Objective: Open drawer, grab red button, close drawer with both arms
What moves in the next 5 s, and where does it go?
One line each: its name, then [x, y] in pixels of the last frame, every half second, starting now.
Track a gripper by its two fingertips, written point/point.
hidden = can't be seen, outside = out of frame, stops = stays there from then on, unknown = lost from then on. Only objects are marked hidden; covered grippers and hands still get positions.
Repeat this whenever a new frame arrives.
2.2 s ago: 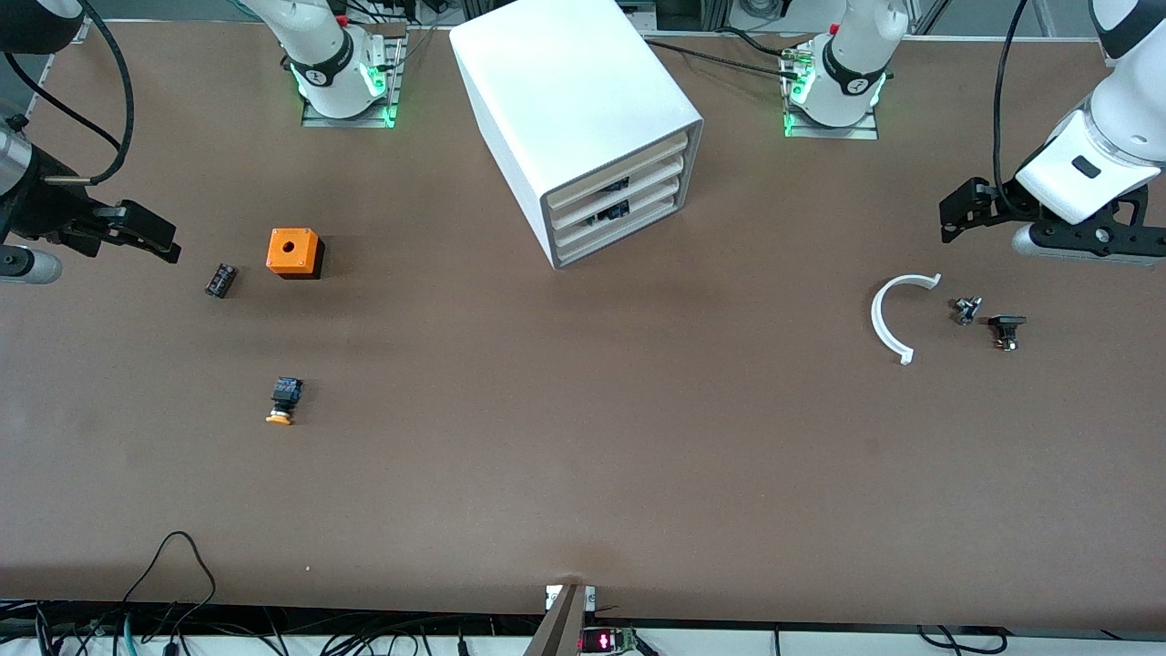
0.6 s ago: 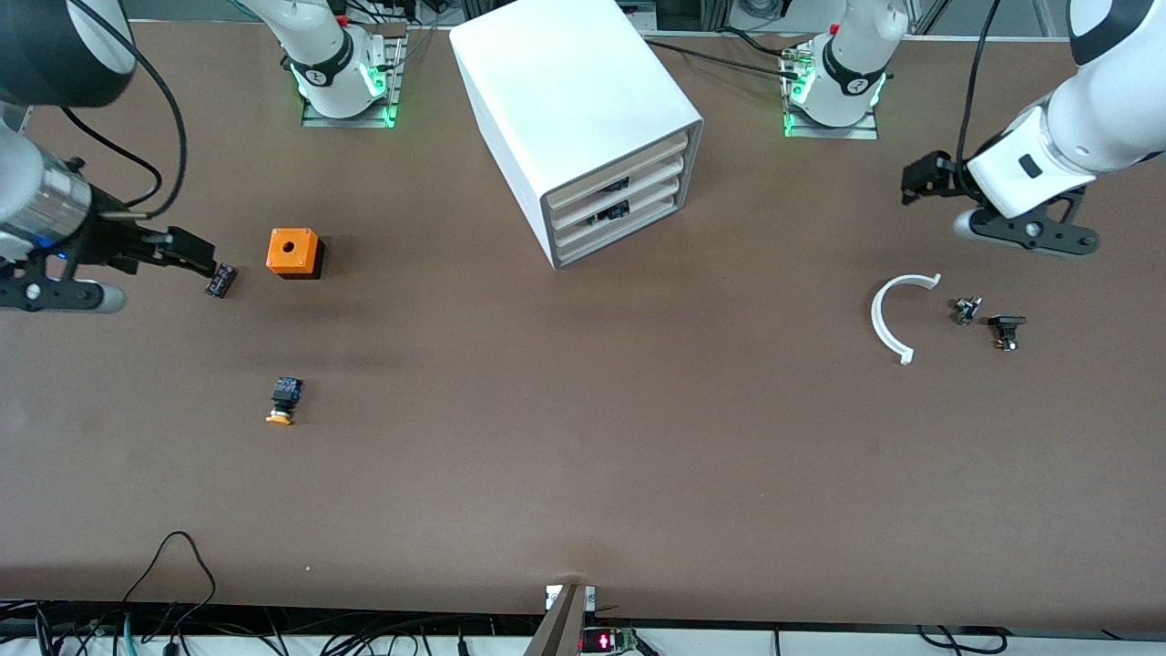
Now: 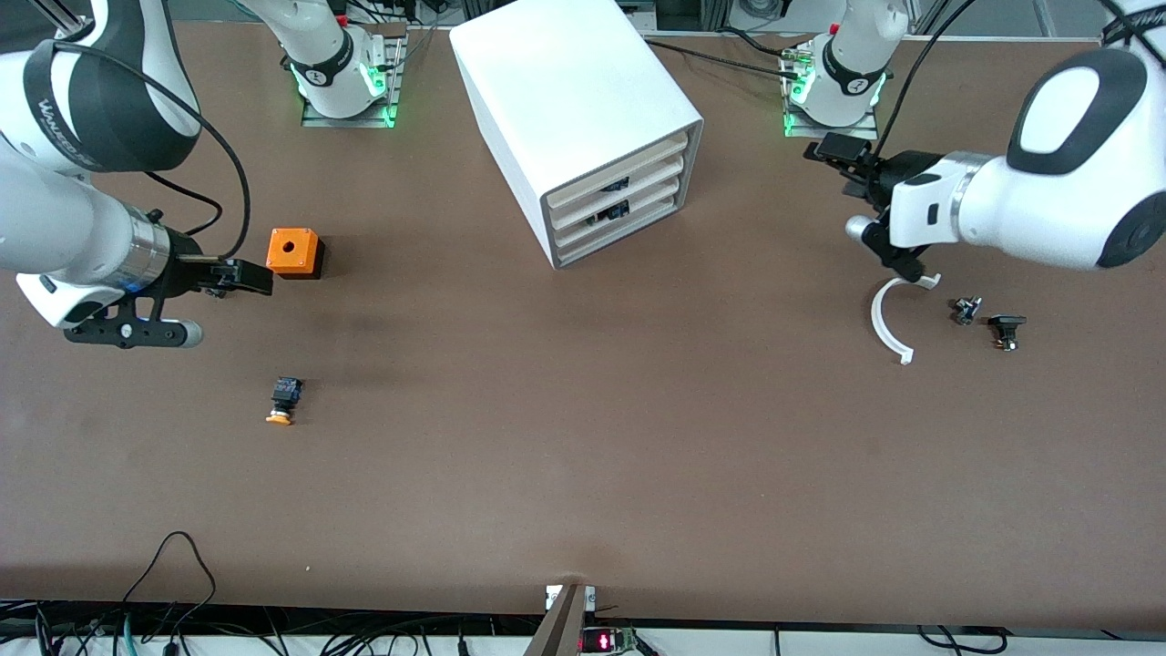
red push button: [609, 184] [609, 184] [609, 184] [609, 184] [609, 184] [609, 184] [612, 190] [633, 223] [653, 254] stops
white drawer: [585, 135] [585, 135] [585, 135] [585, 135] [585, 135] [585, 135] [588, 141] [609, 174] [628, 204] stops
robot's left gripper: [809, 151]/[844, 184] [749, 186]/[761, 224] [686, 195]/[694, 229] [667, 190]/[669, 215] [656, 176]/[658, 197] [647, 166]/[648, 181] [645, 174]/[645, 177] [681, 220]/[681, 224] [697, 246]/[698, 254] [727, 238]/[739, 265] [784, 237]/[825, 258]
robot's right gripper: [201, 285]/[266, 288] [252, 291]/[312, 304] [293, 294]/[350, 313] [339, 299]/[392, 323] [380, 302]/[429, 333] [402, 308]/[447, 344] [428, 312]/[469, 353] [471, 313]/[506, 358] [533, 297]/[567, 343] [614, 261]/[646, 304] [641, 239]/[670, 280]

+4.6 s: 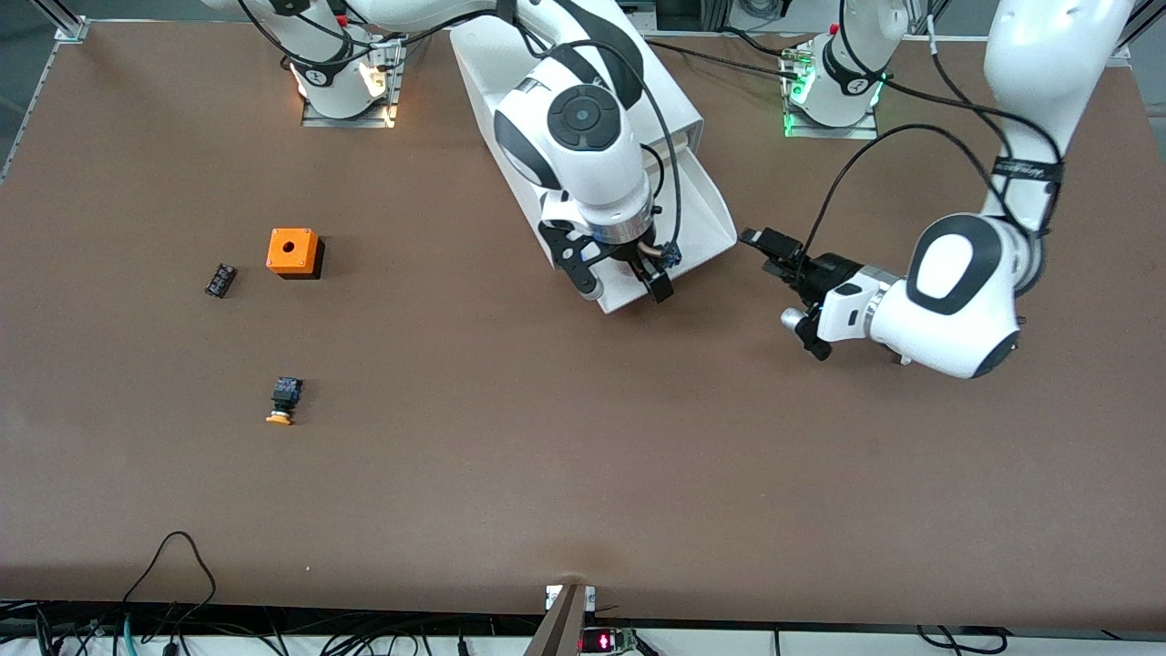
red push button: [656, 259] [656, 259] [656, 259] [657, 257] [593, 289] [472, 345] [387, 379] [341, 397] stops
white drawer: [630, 208] [630, 208] [630, 208] [630, 208] [630, 208] [630, 208] [630, 208] [624, 197] [607, 170] [592, 146] [586, 136]
robot's left gripper: [740, 235]/[760, 262] [795, 243]/[842, 262] [829, 266]/[892, 286] [845, 291]/[911, 304] [846, 291]/[912, 299] [785, 315]/[846, 307] [693, 324]/[742, 305] [670, 299]/[716, 281] [643, 263]/[688, 246] [625, 229]/[673, 216] [612, 212]/[659, 200]
robot's right gripper: [624, 253]/[656, 296] [641, 239]/[670, 279] [649, 247]/[666, 272] [654, 249]/[667, 268] [601, 270]/[620, 287] [458, 337]/[484, 346] [353, 376]/[379, 378] [319, 399]/[341, 399] [315, 398]/[336, 397] [321, 399]/[342, 399] [289, 411]/[337, 408]

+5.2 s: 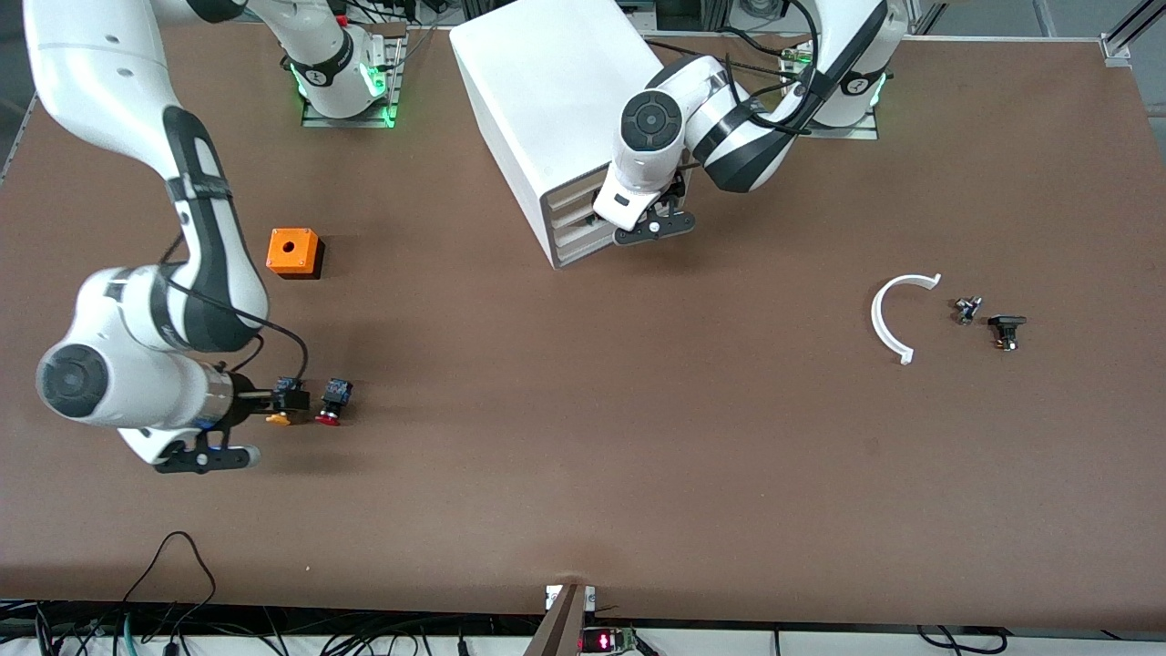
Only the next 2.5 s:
robot's left gripper: [612, 212]/[659, 201] [652, 231]/[707, 221] [769, 262]/[835, 270] [893, 268]/[964, 288] [919, 261]/[990, 275] [922, 255]/[993, 264]
robot's right gripper: [251, 408]/[304, 406] [170, 365]/[236, 362] [110, 290]/[184, 288] [75, 218]/[154, 219] [103, 211]/[178, 213] [100, 209]/[173, 215]

